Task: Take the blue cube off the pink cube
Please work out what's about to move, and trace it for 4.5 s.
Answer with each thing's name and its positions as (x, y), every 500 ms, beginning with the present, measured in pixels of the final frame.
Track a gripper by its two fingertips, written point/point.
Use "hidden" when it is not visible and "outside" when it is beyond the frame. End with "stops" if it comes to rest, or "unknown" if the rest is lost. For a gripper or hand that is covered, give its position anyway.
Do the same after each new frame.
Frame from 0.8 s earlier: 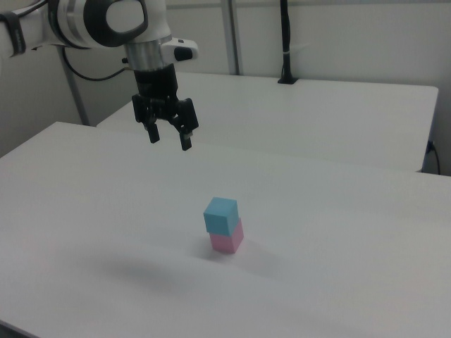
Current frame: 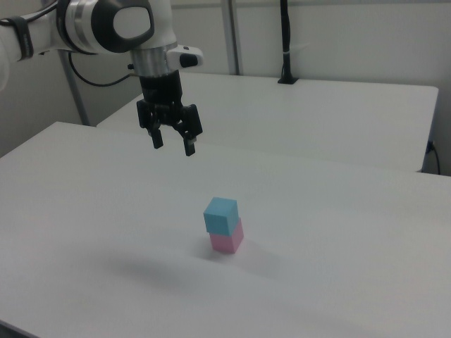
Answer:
blue cube: (221, 216) (221, 216) (217, 214) (213, 211) (203, 209) (158, 209) (117, 210) (117, 216) (117, 223) (118, 228)
gripper: (191, 155)/(162, 149) (224, 162)/(193, 156) (244, 199)/(209, 196) (237, 213)/(205, 211) (217, 205)/(196, 204) (150, 189)/(132, 188) (125, 208)/(108, 208) (128, 221)/(103, 221) (133, 188)/(104, 186) (158, 154)/(129, 149)

